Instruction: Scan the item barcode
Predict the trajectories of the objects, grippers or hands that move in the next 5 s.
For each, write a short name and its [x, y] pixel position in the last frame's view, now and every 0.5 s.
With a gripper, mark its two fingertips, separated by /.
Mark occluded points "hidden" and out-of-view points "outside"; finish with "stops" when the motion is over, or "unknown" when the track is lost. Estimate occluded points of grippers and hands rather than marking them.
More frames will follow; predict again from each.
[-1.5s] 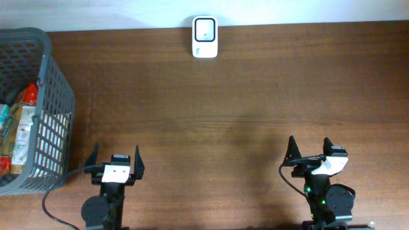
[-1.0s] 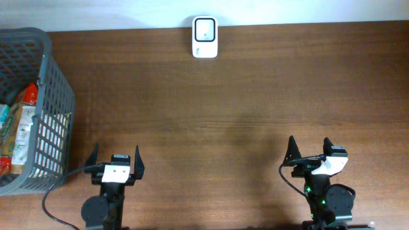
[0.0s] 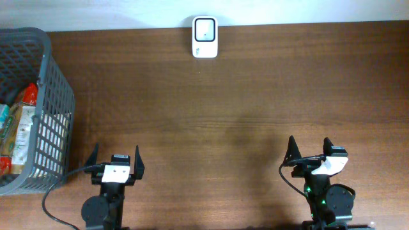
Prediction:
robot's left gripper: [98, 144]/[134, 147] [98, 144]/[134, 147] [98, 144]/[134, 147] [98, 144]/[134, 147] [98, 144]/[134, 147] [98, 144]/[134, 147] [95, 145]/[132, 147] [98, 106]/[137, 118] [97, 83]/[135, 94] [29, 46]/[79, 43] outside/[9, 96]

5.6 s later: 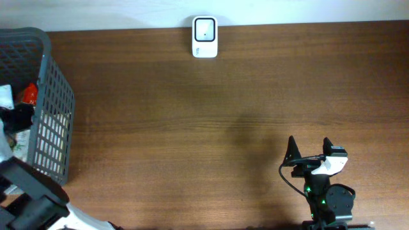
white tube with gold cap: [23, 139] [23, 139] [81, 106] [139, 74] [196, 104] [230, 117] stops
pale yellow snack bag: [46, 144] [46, 144] [46, 144] [46, 144] [46, 144] [46, 144] [46, 144] [48, 143] [90, 138] [143, 132] [195, 126]
robot's left gripper: [5, 128]/[33, 120] [28, 139]/[34, 137] outside [135, 52]/[136, 52] [197, 103]/[198, 103] [222, 116]/[223, 115] [9, 67]/[44, 43] [20, 146]/[49, 127] [49, 137]/[49, 137] [2, 44]/[2, 44] [197, 115]/[197, 115]

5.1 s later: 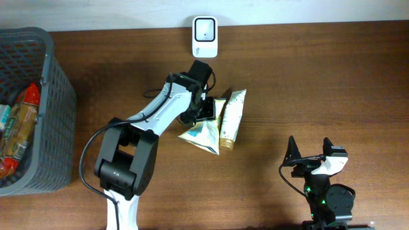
orange spaghetti packet: [20, 131] [20, 131] [20, 131] [20, 130] [20, 129] [19, 128] [19, 128] hidden [74, 76] [145, 101] [176, 118]
small teal tissue pack: [3, 116] hidden hidden hidden hidden hidden hidden [3, 128] stops
robot's left gripper: [198, 120]/[212, 118] outside/[29, 33] outside/[31, 101] [17, 123]/[47, 112] [38, 119]/[43, 117] [19, 129]/[49, 113] [30, 140]/[35, 137] outside [90, 83]/[96, 84] [150, 116]/[154, 116] [133, 60]/[161, 59]

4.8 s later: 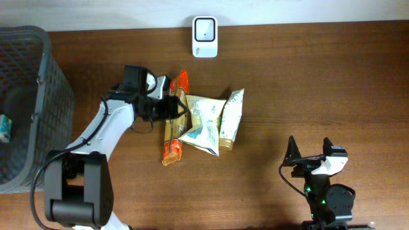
small teal tissue pack: [3, 128] hidden [3, 128] hidden hidden [160, 111] [179, 114] [159, 115] [157, 119] stops
robot's left gripper: [170, 113]/[185, 110] outside/[9, 55] outside/[19, 113] outside/[21, 129] [2, 117]/[2, 117] [145, 100]/[145, 100] [184, 118]/[184, 118] [147, 119]/[168, 118] [115, 40]/[149, 42] [44, 52]/[85, 49] [44, 52]/[85, 49]
robot's right gripper: [292, 137]/[324, 138] [292, 137]/[324, 138] [292, 137]/[324, 138] [292, 137]/[324, 138] [292, 137]/[324, 138] [292, 137]/[324, 138] [292, 137]/[324, 138] [292, 137]/[324, 138] [293, 139]/[325, 140] [251, 103]/[269, 106] [218, 125]/[234, 131]

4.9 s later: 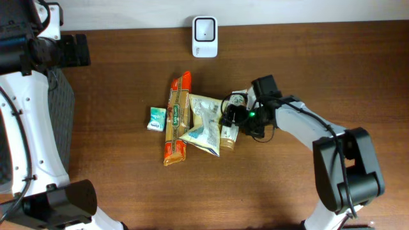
white tube with gold cap: [233, 120] [257, 116] [268, 128] [250, 140] [262, 126] [284, 106] [296, 102] [303, 109] [271, 112] [252, 111] [240, 91]
robot's right gripper: [219, 123]/[241, 130] [246, 126]/[246, 126] [272, 134]/[277, 133] [226, 146]/[233, 144] [253, 156]/[263, 155] [279, 76]/[288, 80] [250, 132]/[261, 134] [302, 104]/[322, 116] [273, 105]/[274, 106] [247, 118]/[256, 120] [250, 114]/[250, 114]

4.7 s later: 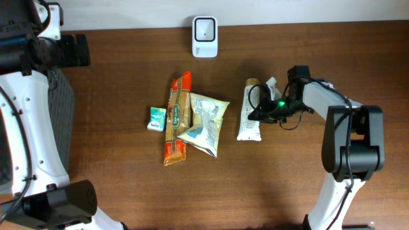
white tube with gold cap: [250, 111] [233, 78] [216, 46] [209, 24] [233, 33] [301, 60] [338, 103] [340, 109] stops
pale yellow snack bag: [205, 124] [205, 124] [205, 124] [205, 124] [205, 124] [205, 124] [205, 124] [213, 126] [227, 128] [238, 133] [240, 130]
robot's right gripper: [251, 118]/[251, 118] [243, 98]/[243, 98] [210, 71]/[211, 70] [216, 29]/[216, 29] [225, 40]/[225, 39] [310, 61]/[311, 61] [312, 97]/[335, 99] [179, 122]/[180, 121] [257, 123]/[262, 123] [241, 120]/[245, 119] [236, 122]/[238, 121]

